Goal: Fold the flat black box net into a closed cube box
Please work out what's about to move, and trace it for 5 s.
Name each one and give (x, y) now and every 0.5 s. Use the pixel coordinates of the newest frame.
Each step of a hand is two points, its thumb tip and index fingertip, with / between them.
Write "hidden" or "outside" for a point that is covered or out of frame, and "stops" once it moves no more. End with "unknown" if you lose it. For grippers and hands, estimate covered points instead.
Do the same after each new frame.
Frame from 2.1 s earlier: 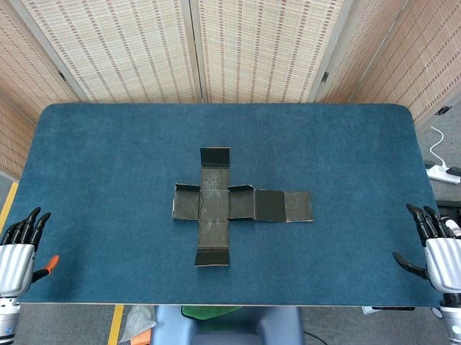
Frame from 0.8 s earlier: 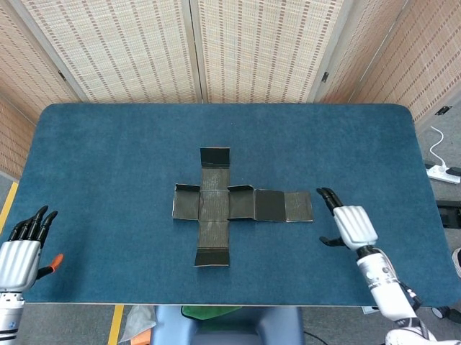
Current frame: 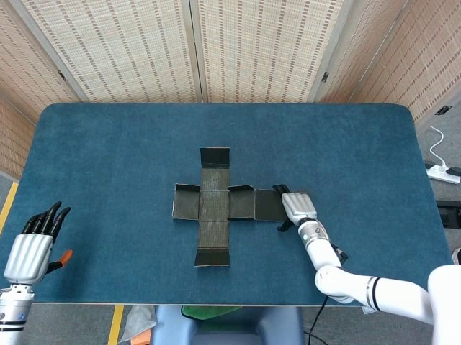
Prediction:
black cardboard box: (230, 206) (230, 206) (228, 204) (219, 209) (216, 211) (215, 214) (215, 216) (212, 219) (208, 222) (204, 221) (201, 219)
left robot hand: (71, 250)/(69, 208) (68, 251)/(67, 208) (80, 245)/(81, 205) (114, 226)/(121, 193) (143, 219)/(153, 183) (159, 227)/(170, 186) (174, 236)/(186, 191) (186, 242)/(197, 199) (189, 250)/(195, 208) (190, 252)/(188, 212) (187, 250)/(180, 213)
right robot hand: (278, 229)/(274, 187) (266, 226)/(261, 185) (260, 222)/(256, 185) (251, 223)/(244, 186) (249, 226)/(238, 187) (248, 228)/(235, 189) (240, 225)/(226, 191) (226, 222)/(210, 195) (216, 225)/(197, 201) (217, 223)/(194, 199) (235, 215)/(204, 185)

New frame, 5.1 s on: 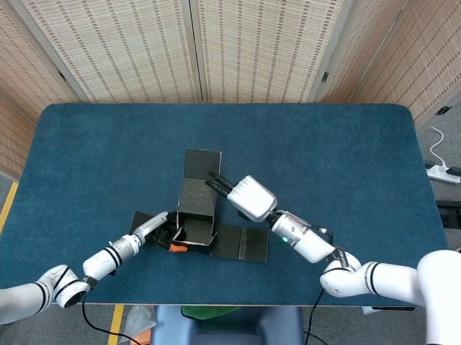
black cardboard box: (200, 218) (190, 199) (186, 191) (185, 197) (186, 202) (189, 207) (193, 216) (196, 218) stops
left robot hand: (187, 249)/(179, 213) (178, 231)/(167, 204) (177, 224)/(165, 201) (181, 236)/(170, 205) (183, 242)/(175, 206) (185, 248)/(178, 211) (189, 256)/(185, 220) (189, 259)/(186, 221) (189, 262)/(186, 222) stops
right robot hand: (238, 213)/(206, 183) (268, 204)/(260, 157) (257, 208)/(252, 155) (225, 212)/(211, 160) (213, 221)/(189, 183) (212, 232)/(188, 209) (213, 242)/(198, 229) (213, 249)/(200, 239) (214, 253)/(201, 244) (215, 253)/(203, 244) (215, 254)/(205, 245)

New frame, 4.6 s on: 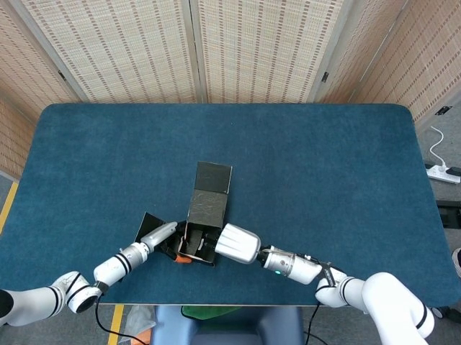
black cardboard box: (197, 219) (198, 219) (199, 216) (201, 213) (203, 211) (203, 211) (201, 211) (202, 194) (206, 180) (211, 175) (213, 190)
left robot hand: (191, 261)/(187, 222) (193, 261)/(189, 223) (192, 257)/(191, 220) (192, 254)/(192, 211) (189, 252)/(194, 206) (182, 242)/(185, 195) (177, 238)/(179, 190) (173, 235)/(175, 193) (177, 243)/(184, 211) (182, 243)/(186, 220) (183, 227)/(183, 209)
right robot hand: (215, 252)/(204, 244) (215, 254)/(206, 245) (219, 250)/(209, 241) (227, 239)/(210, 222) (258, 251)/(238, 207) (241, 259)/(240, 214) (221, 256)/(230, 212) (212, 238)/(226, 203) (214, 223)/(234, 194) (219, 217)/(243, 191) (219, 238)/(237, 205)

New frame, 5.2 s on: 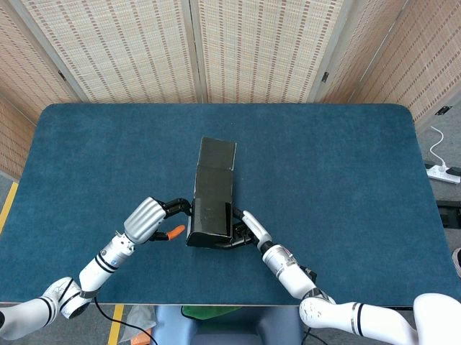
black cardboard box: (212, 195) (209, 199) (207, 202) (206, 203) (207, 205) (207, 208) (207, 209) (205, 203) (207, 198) stops
left robot hand: (184, 227)/(192, 213) (188, 232)/(193, 218) (187, 231)/(195, 218) (186, 235)/(199, 224) (189, 241)/(202, 231) (189, 245)/(202, 239) (189, 246)/(200, 240) (187, 241)/(201, 234) (179, 239)/(196, 219) (172, 244)/(186, 207) (173, 248)/(181, 204)
right robot hand: (217, 245)/(233, 209) (215, 249)/(228, 211) (214, 251)/(227, 212) (213, 252)/(226, 213) (215, 253)/(226, 215) (216, 255)/(225, 216) (216, 257)/(225, 218) (215, 252)/(224, 212) (215, 246)/(225, 208) (216, 250)/(226, 209) (225, 251)/(231, 205)

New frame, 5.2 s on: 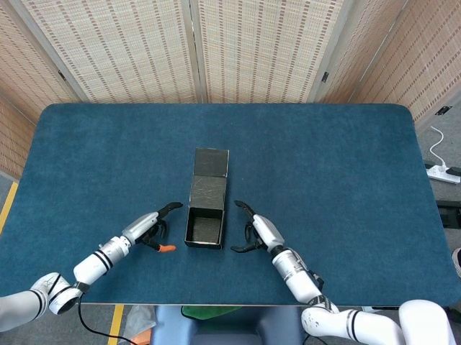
black cardboard box: (207, 199) (208, 199) (209, 197) (211, 197) (211, 205) (203, 232) (198, 231) (200, 230) (200, 225) (201, 220) (203, 219)
left robot hand: (175, 248)/(182, 205) (187, 247)/(189, 206) (190, 244)/(191, 204) (190, 244)/(191, 208) (189, 248)/(193, 210) (180, 246)/(189, 208) (179, 242)/(183, 202) (177, 239)/(179, 195) (166, 235)/(168, 191) (154, 232)/(158, 187) (148, 230)/(152, 185)
right robot hand: (231, 248)/(235, 202) (247, 225)/(254, 179) (250, 221)/(257, 179) (244, 215)/(252, 182) (213, 201)/(219, 171) (189, 219)/(185, 187) (201, 240)/(191, 193) (205, 242)/(191, 201) (208, 241)/(195, 211) (210, 239)/(200, 220) (218, 230)/(209, 212)

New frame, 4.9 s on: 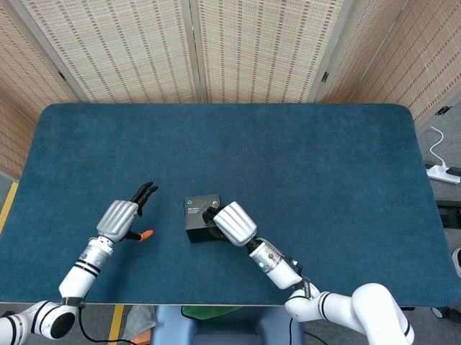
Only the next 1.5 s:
left robot hand: (153, 231)/(158, 187) (128, 223)/(131, 180) (85, 233)/(81, 189) (74, 251)/(68, 207)
right robot hand: (212, 234)/(204, 218) (242, 212)/(230, 191) (335, 221)/(330, 186) (382, 238)/(385, 200)

